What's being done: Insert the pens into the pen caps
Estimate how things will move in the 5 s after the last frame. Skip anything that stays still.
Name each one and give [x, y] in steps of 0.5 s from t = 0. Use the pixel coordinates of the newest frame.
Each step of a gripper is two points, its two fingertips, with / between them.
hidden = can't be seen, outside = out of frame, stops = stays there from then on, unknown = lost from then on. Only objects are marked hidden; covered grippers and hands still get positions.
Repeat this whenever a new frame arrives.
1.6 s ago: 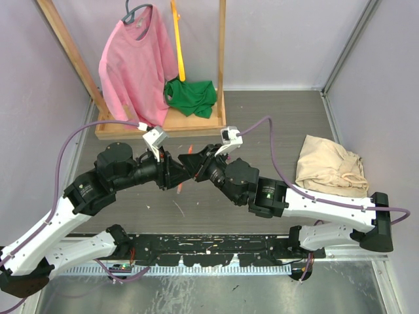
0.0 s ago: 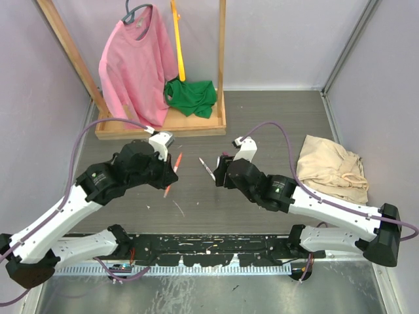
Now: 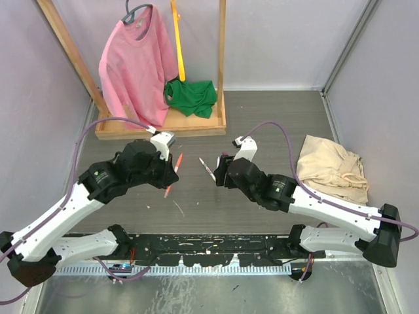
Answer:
orange pen: [173, 175] [166, 176] [159, 176] [153, 177] [146, 178] [139, 179] [132, 180] [126, 181] [131, 181] [147, 181] [163, 180]
robot's left gripper: [175, 177]/[176, 178] [167, 177]/[168, 178] [163, 178]/[165, 178] [164, 184]/[165, 185] [156, 178]/[157, 179] [142, 176]/[144, 176] [129, 178]/[130, 178] [128, 181]/[129, 181] [130, 181]/[131, 181] [156, 178]/[157, 179] [192, 185]/[193, 185]
robot's right gripper: [216, 172]/[230, 171] [221, 176]/[236, 175] [225, 174]/[240, 172] [223, 176]/[237, 173] [215, 171]/[227, 168] [192, 166]/[203, 163] [152, 154]/[166, 152] [143, 148]/[159, 147] [161, 155]/[177, 153] [190, 170]/[202, 169] [199, 170]/[209, 170]

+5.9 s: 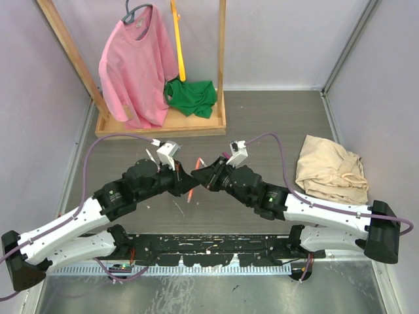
orange pen: [194, 180] [204, 182] [219, 183] [226, 188] [228, 191] [229, 191] stops
robot's left gripper: [197, 181]/[198, 181] [176, 176]/[184, 180] [141, 164]/[160, 163] [139, 154]/[159, 151] [144, 148]/[163, 144] [144, 141]/[162, 136] [143, 142]/[157, 136] [145, 141]/[155, 137] [146, 141]/[155, 138] stops
robot's right gripper: [193, 173]/[194, 173] [205, 173]/[206, 173] [220, 176]/[221, 176] [226, 182]/[228, 182] [229, 184]/[230, 184] [230, 183]/[231, 183] stops

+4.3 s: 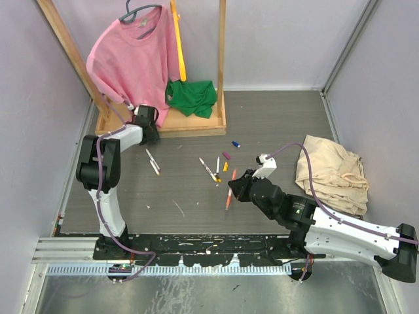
robot's left gripper: [146, 141]/[154, 139] [148, 141]/[154, 139] [157, 142]/[163, 140] [149, 144]/[162, 141] [147, 141]/[160, 138] [147, 141]/[161, 138] [149, 141]/[162, 138] [144, 142]/[159, 137] [142, 142]/[156, 136] [144, 140]/[158, 136] [151, 136]/[162, 133]

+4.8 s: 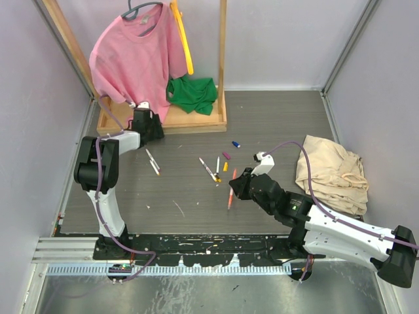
orange pen: [232, 189] [230, 188] [231, 188] [230, 188] [231, 186] [232, 187] [232, 187] [233, 188] [232, 190] [230, 191] [218, 194]
robot's left gripper: [150, 136]/[162, 133] [154, 135]/[162, 133] [161, 136]/[170, 135] [161, 137]/[172, 136] [165, 137]/[173, 137] [166, 142]/[173, 143] [170, 156]/[177, 156] [179, 180]/[187, 181] [187, 197]/[196, 200] [186, 190]/[199, 194] [186, 190]/[197, 195]
robot's right gripper: [232, 182]/[233, 182] [231, 181]/[232, 181] [231, 180]/[232, 180] [231, 180]/[232, 180] [231, 179]/[232, 179] [232, 180]/[233, 180] [233, 180]/[234, 180] [233, 180]/[234, 180] [234, 181]/[235, 181] [235, 184]/[236, 184] [213, 187]/[214, 187]

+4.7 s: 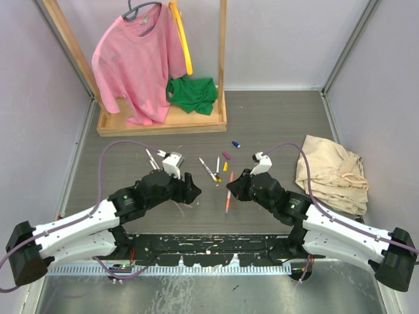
orange pen: [229, 192] [209, 195] [188, 198] [182, 199] [175, 198] [164, 195] [153, 192] [148, 190] stops
robot's left gripper: [187, 185]/[200, 190] [185, 193]/[196, 199] [187, 196]/[194, 199] [187, 196]/[190, 197] [181, 196]/[183, 196] [163, 196]/[165, 197] [153, 188]/[155, 189] [148, 187]/[151, 188] stops
robot's right gripper: [229, 185]/[230, 185] [202, 190]/[203, 190] [187, 190]/[188, 190] [184, 192]/[185, 192] [188, 192]/[194, 190] [187, 204]/[195, 201] [179, 211]/[190, 208] [179, 209]/[191, 207] [178, 204]/[190, 202] [183, 200]/[195, 198] [182, 185]/[195, 187]

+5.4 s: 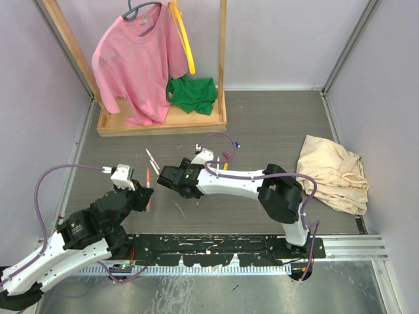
robot's right gripper: [184, 177]/[198, 184] [191, 174]/[204, 182] [188, 181]/[201, 189] [188, 188]/[199, 196] [190, 192]/[198, 197] [191, 191]/[198, 194] [197, 201]/[204, 197] [194, 205]/[207, 195] [186, 193]/[203, 193] [190, 195]/[204, 199] [200, 197]/[211, 200]

